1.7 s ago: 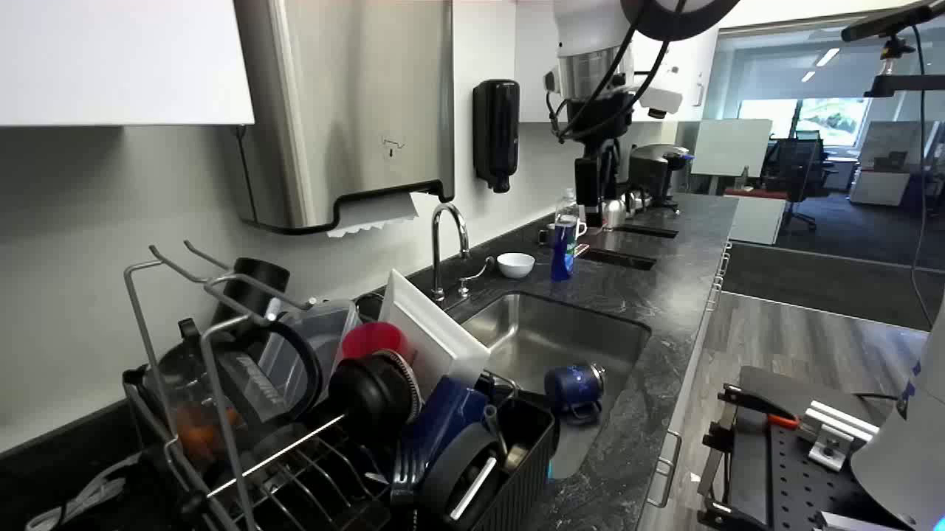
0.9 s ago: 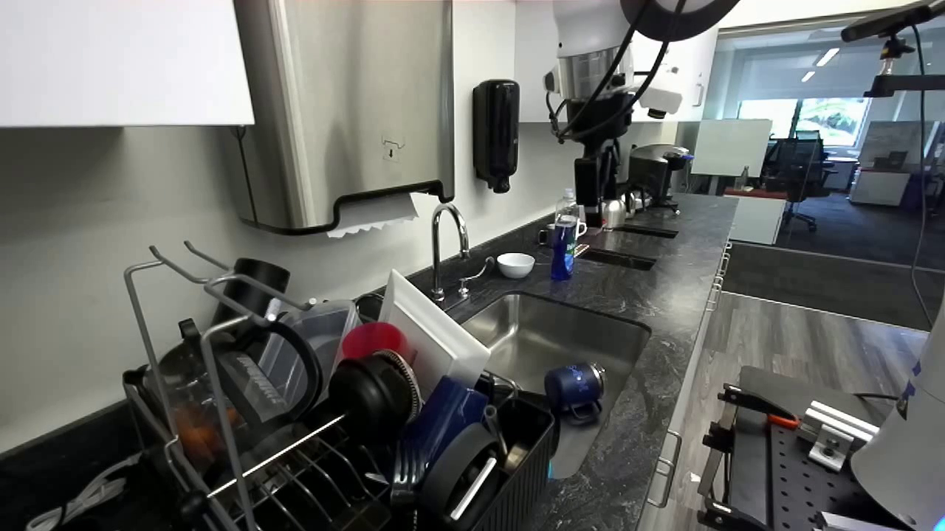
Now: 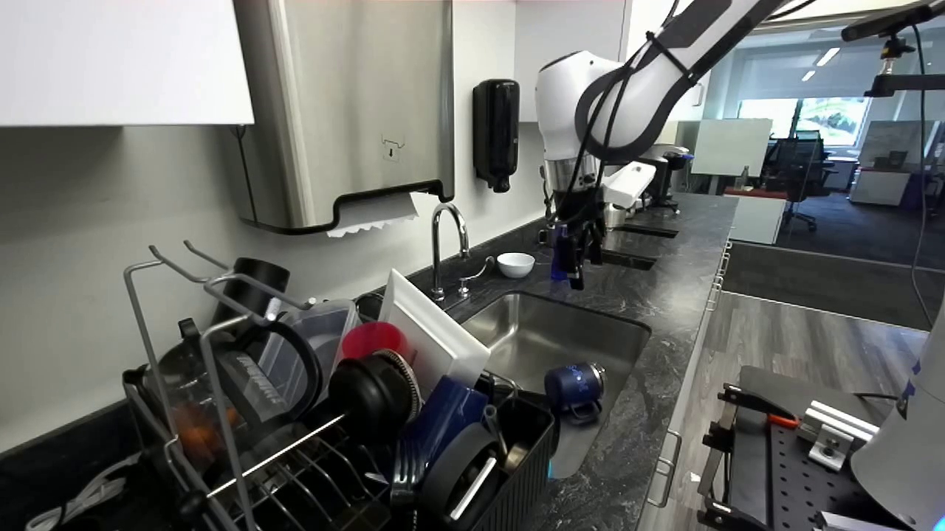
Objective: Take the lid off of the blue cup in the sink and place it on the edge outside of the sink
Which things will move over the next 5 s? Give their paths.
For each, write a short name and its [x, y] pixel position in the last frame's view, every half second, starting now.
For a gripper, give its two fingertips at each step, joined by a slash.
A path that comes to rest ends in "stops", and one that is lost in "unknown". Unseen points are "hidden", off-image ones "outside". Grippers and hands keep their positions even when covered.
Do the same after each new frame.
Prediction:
gripper: [594, 263]/[578, 287] [592, 301]/[570, 319] [590, 308]/[566, 324] [589, 309]/[565, 325] [574, 330]/[549, 345] [580, 351]/[552, 359] [594, 355]/[564, 359] [599, 357]/[567, 360] [607, 367]/[575, 367] [606, 367]/[574, 364] [601, 366]/[570, 360]

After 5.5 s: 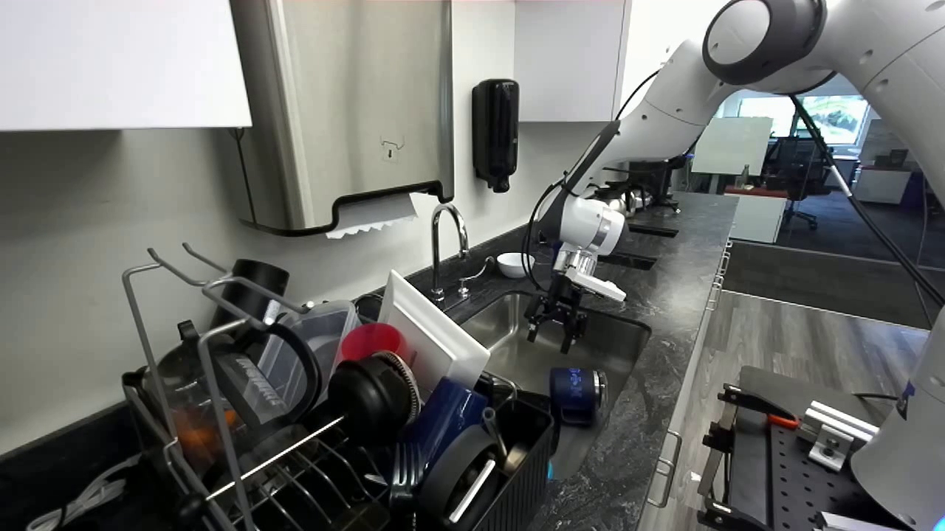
gripper: [564, 353]/[534, 343] [584, 353]/[550, 340] [592, 344]/[548, 330] [574, 348]/[529, 337] [584, 360]/[540, 354] [587, 362]/[544, 358] [588, 364]/[546, 360] [599, 371]/[558, 367] [604, 372]/[564, 368] [594, 371]/[554, 365] [584, 368]/[545, 362]

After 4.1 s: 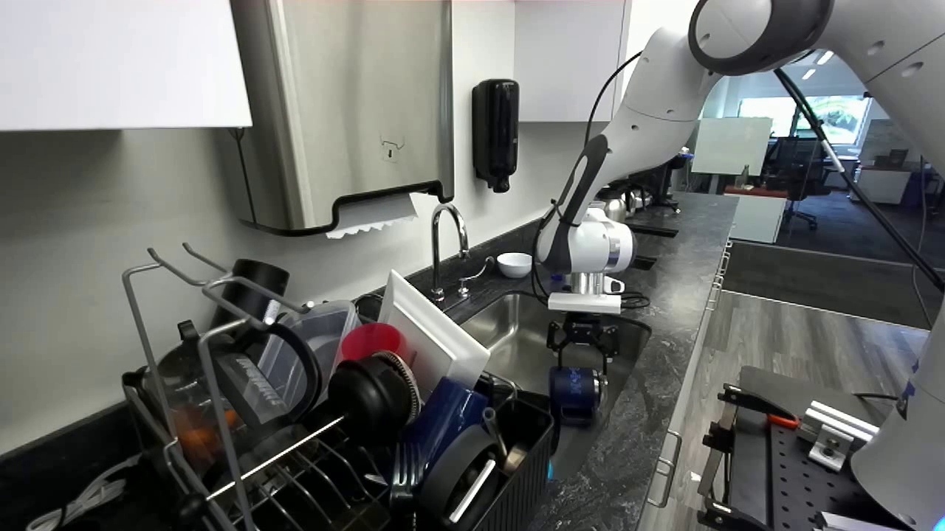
blue cup: [573, 391] [570, 390] [567, 390] [564, 389] [564, 389] [562, 389] [555, 388] [546, 388] [536, 385] stops
clear round lid: [600, 389] [596, 389] [592, 388] [589, 388] [589, 388] [587, 388] [580, 388] [569, 391] [558, 391] [557, 386] [557, 381]
gripper: [604, 372]/[563, 368] [592, 370]/[552, 365] [583, 368]/[544, 361] [578, 367]/[539, 360] [607, 366]/[568, 360] [604, 373]/[565, 366] [587, 375]/[549, 363] [578, 379]/[540, 367] [566, 379]/[528, 369] [563, 369]/[526, 360] [567, 365]/[531, 356]

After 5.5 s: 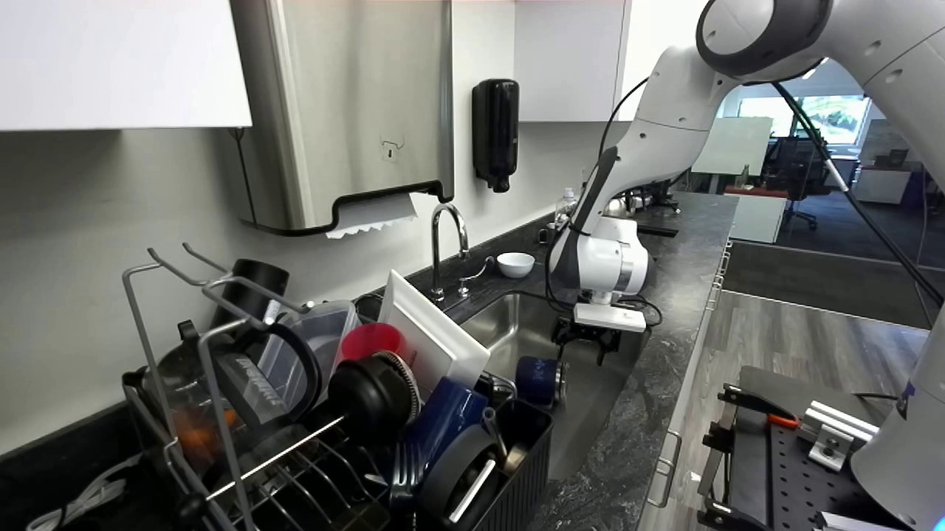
gripper: [597, 362]/[561, 357] [602, 355]/[567, 352] [607, 369]/[569, 362] [595, 386]/[555, 369] [587, 384]/[549, 363] [592, 383]/[556, 360] [590, 382]/[554, 360] [591, 388]/[555, 367] stops

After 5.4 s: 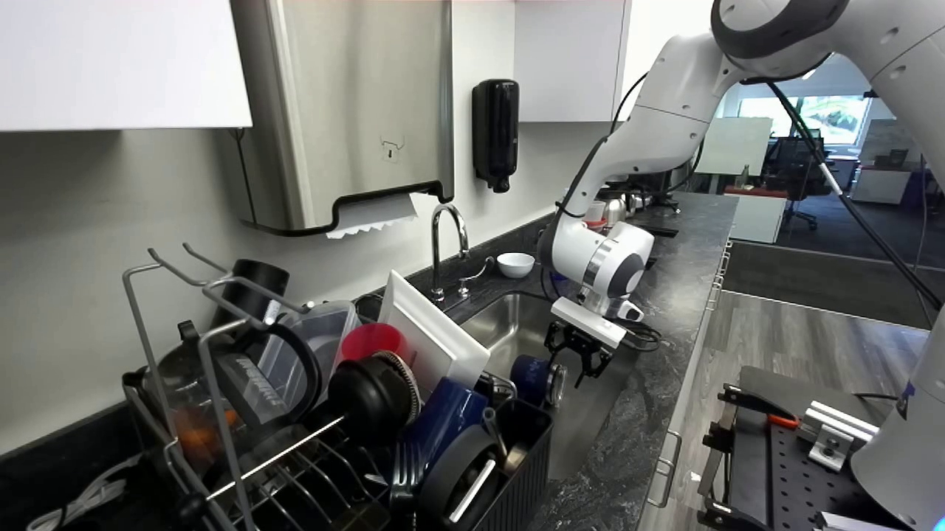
gripper: [579, 385]/[553, 369] [562, 374]/[554, 369] [562, 376]/[560, 375] [569, 382]/[567, 381] [575, 381]/[573, 380] [585, 392]/[571, 384] [599, 385]/[568, 367] [612, 381]/[574, 374] [601, 357]/[567, 364] [588, 351]/[561, 364] [586, 354]/[561, 370]

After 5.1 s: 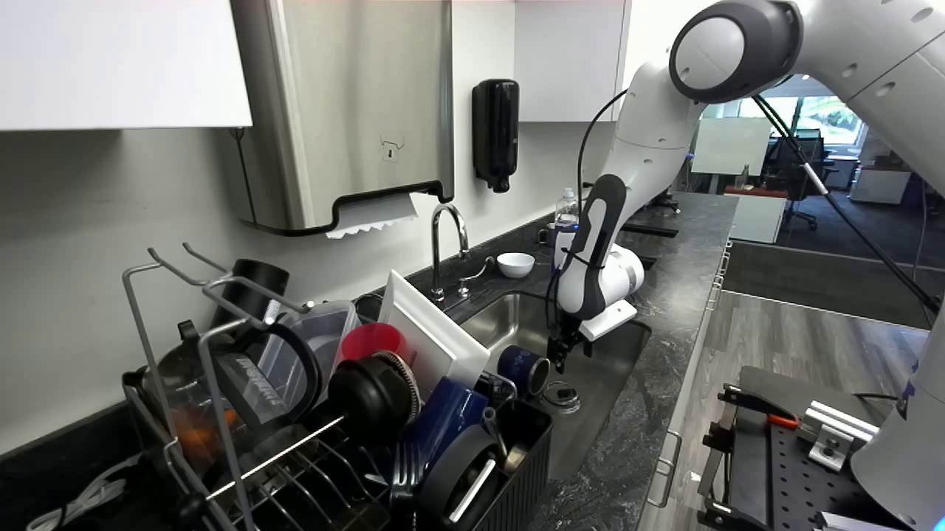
clear round lid: [560, 394] [560, 394] [560, 394] [560, 393] [560, 390] [558, 385] [562, 385] [574, 384] [573, 374] [579, 358] [586, 341]
gripper: [586, 354]/[561, 370] [582, 359]/[559, 376] [581, 364]/[559, 382] [580, 366]/[558, 384] [570, 371]/[558, 380] [565, 373]/[564, 374] [573, 374]/[572, 375] [589, 377]/[587, 378] [589, 373]/[587, 373] [592, 356]/[589, 356] [605, 338]/[603, 338]

